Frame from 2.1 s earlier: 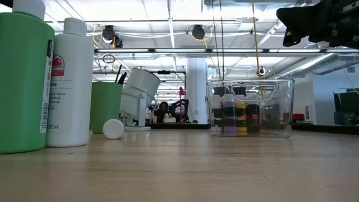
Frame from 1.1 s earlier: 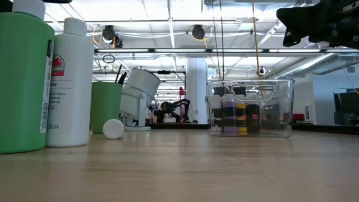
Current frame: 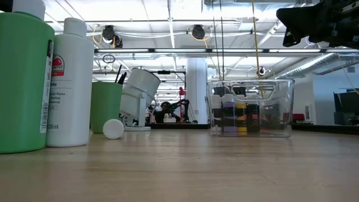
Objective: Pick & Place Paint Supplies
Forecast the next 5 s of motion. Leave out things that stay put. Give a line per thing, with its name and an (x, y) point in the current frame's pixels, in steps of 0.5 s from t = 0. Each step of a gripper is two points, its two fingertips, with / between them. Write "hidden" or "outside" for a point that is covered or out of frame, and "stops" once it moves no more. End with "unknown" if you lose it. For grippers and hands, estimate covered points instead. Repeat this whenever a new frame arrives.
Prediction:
black paint bottle: hidden hidden hidden (57, 11) (142, 36) (227, 61) (220, 93) (216, 111) stops
robot's left gripper: outside outside outside outside (138, 40)/(141, 38) (218, 33)/(222, 31) (215, 62)/(219, 61) (213, 85)/(216, 85) (211, 88)/(220, 89) (177, 30)/(185, 25) (116, 9)/(117, 7)

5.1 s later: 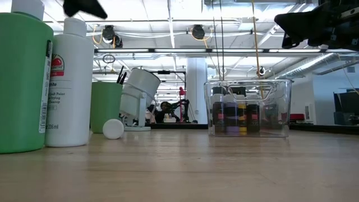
clear plastic bin: (247, 108) (247, 108) (247, 108) (247, 108) (247, 108) (257, 107) (269, 106) stops
black paint bottle: (218, 113) (218, 113) (218, 113) (218, 113) (218, 113) (224, 113) (231, 114) stops
purple paint bottle: (231, 114) (231, 114) (231, 114) (231, 114) (231, 114) (237, 114) (245, 114) stops
yellow paint bottle: (241, 115) (241, 115) (241, 115) (241, 115) (241, 115) (246, 115) (254, 115) stops
dark green paint bottle: (253, 114) (253, 114) (253, 114) (253, 114) (253, 114) (257, 114) (267, 114) stops
robot's left gripper: (110, 13)/(110, 12) (105, 36)/(105, 36) (104, 45)/(104, 45) (104, 42)/(104, 42) (104, 42)/(104, 42) (104, 42)/(104, 42) (104, 42)/(105, 42) (104, 42)/(105, 42) (104, 42)/(104, 42) (104, 42)/(105, 41) (104, 23)/(104, 23)
robot's right gripper: (278, 24)/(278, 25) (270, 35)/(270, 35) (246, 29)/(244, 31) (267, 45)/(256, 50) (279, 82)/(271, 81) (279, 98)/(277, 97) (286, 93)/(285, 93) (289, 89)/(285, 90) outside/(256, 4) (283, 18)/(283, 18) (287, 38)/(286, 38)

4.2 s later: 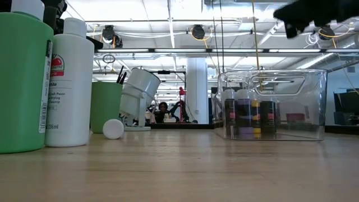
robot's left gripper: (104, 42)/(105, 42) (105, 39)/(105, 39) (105, 8)/(105, 8) outside outside outside outside outside outside outside outside
robot's right gripper: outside/(270, 1) (287, 33)/(287, 33) (286, 29)/(286, 29) (287, 20)/(287, 20) (286, 23)/(286, 23) (286, 25)/(286, 25) stops

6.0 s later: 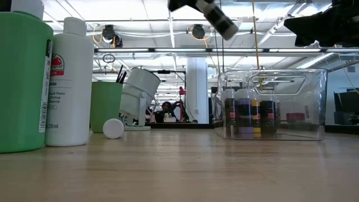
black paint bottle: (229, 114) (229, 114) (228, 113) (237, 124) (235, 127) stops
gray paint bottle: (218, 19) (229, 55) (241, 90) (241, 99) (242, 113) (243, 116) stops
purple paint bottle: (245, 114) (242, 115) (239, 116) (253, 123) (261, 126) stops
robot's left gripper: (203, 1)/outside (235, 40)/(239, 37) (236, 69)/(240, 68) (238, 77)/(242, 76) (233, 79)/(239, 77) (216, 54)/(224, 47) outside (104, 6)/(104, 6) (105, 42)/(105, 41) stops
robot's right gripper: (286, 30)/(286, 30) (286, 26)/(286, 26) (286, 27)/(286, 27) (286, 28)/(286, 28) (286, 28)/(286, 28) (286, 30)/(286, 30) (286, 31)/(286, 31) (280, 28)/(280, 28) (253, 45)/(252, 45) (246, 80)/(238, 75) (274, 81)/(269, 82)

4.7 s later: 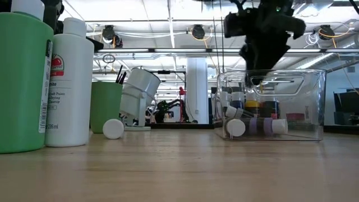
gray paint bottle: (243, 116) (243, 116) (243, 116) (243, 116) (243, 118) (244, 120) (245, 123) (245, 125) (243, 110) (240, 62) (249, 49)
purple paint bottle: (263, 126) (263, 126) (263, 126) (264, 126) (264, 126) (264, 126) (272, 127) (271, 127) (272, 127) (276, 127) (277, 127)
robot's left gripper: (105, 43)/(105, 42) (105, 44)/(105, 43) (105, 45)/(105, 45) (105, 46)/(105, 46) (105, 46)/(105, 46) (105, 46)/(105, 46) (105, 46)/(105, 46) (105, 46)/(105, 46) (105, 46)/(105, 45) (105, 38)/(105, 37) (127, 14)/(127, 13)
robot's right gripper: (249, 78)/(244, 77) (268, 82)/(264, 83) (241, 85)/(239, 84) (232, 107)/(230, 101) (236, 107)/(235, 101) (239, 106)/(238, 99) (244, 116)/(241, 109) (245, 125)/(241, 119) (239, 107)/(236, 103) (222, 40)/(221, 41) (242, 32)/(240, 33)

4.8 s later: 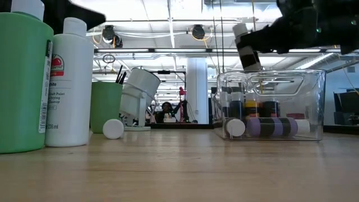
gray paint bottle: (247, 48) (251, 50) (254, 52) (253, 55) (251, 57) (250, 57) (250, 57) (244, 69) (236, 83) (229, 98) (227, 106)
robot's left gripper: (105, 23)/(105, 22) outside (231, 16)/(233, 14) (236, 34)/(244, 28) (243, 28)/(251, 23) (241, 36)/(250, 31) (244, 33)/(250, 30) (244, 34)/(248, 32) (234, 56)/(237, 54) (227, 71)/(230, 70) (227, 86)/(231, 85)
robot's right gripper: (237, 32)/(234, 34) (245, 35)/(242, 36) (248, 38)/(243, 38) (247, 40)/(243, 40) (245, 42)/(241, 42) (244, 40)/(241, 40) (244, 41)/(240, 40) (244, 41)/(240, 42) (252, 37)/(248, 39) (261, 29)/(256, 30) (261, 28)/(256, 30)

